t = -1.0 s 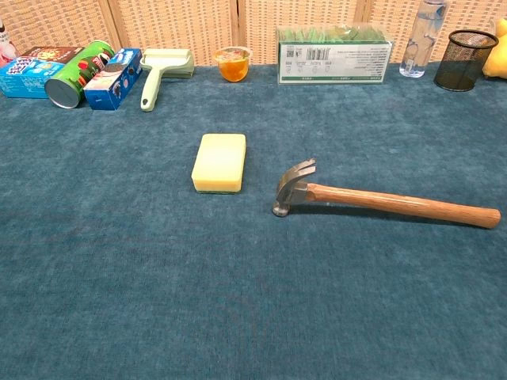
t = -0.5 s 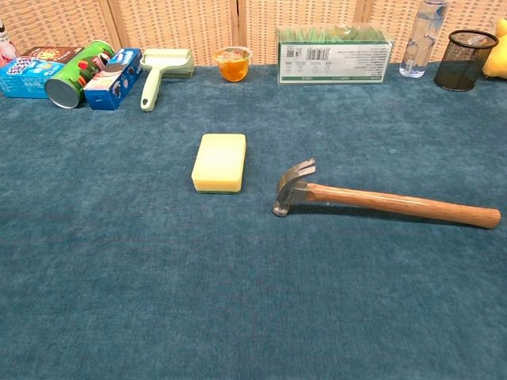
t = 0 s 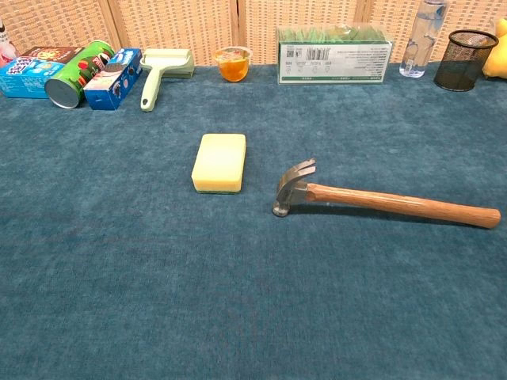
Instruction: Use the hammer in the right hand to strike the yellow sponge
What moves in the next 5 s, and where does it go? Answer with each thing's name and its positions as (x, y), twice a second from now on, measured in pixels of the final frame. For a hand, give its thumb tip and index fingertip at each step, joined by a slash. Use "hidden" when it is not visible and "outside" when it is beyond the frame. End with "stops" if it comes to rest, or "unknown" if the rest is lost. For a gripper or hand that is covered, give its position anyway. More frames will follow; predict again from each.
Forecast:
claw hammer with wooden handle: (379, 199) (379, 199) (379, 199) (379, 199) (379, 203) (350, 161) (299, 130) (288, 148) (284, 144) (278, 103) (301, 125)
five-fingered robot hand: outside (484, 169)/(460, 138) (422, 190)/(402, 159) (364, 209)/(349, 177) (345, 212)/(349, 193) (308, 175)/(325, 154) (253, 133)/(279, 114) (244, 156)/(263, 135) (243, 159)/(257, 136) (230, 107)/(257, 86) (256, 135)/(275, 112)

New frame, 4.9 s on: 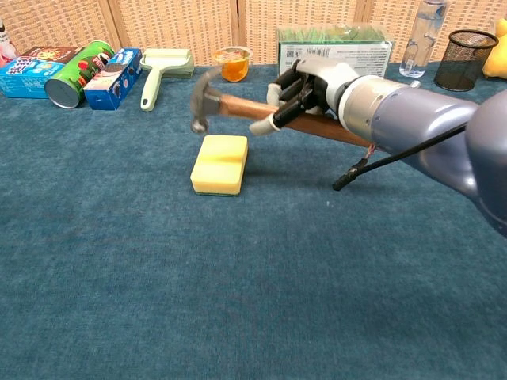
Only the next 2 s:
claw hammer with wooden handle: (296, 120) (318, 145) (330, 120) (378, 139) (405, 167)
five-fingered robot hand: (251, 129)/(273, 106) (274, 159)/(286, 135) (280, 132)/(300, 108) (332, 154)/(349, 131) (358, 165)/(354, 122)

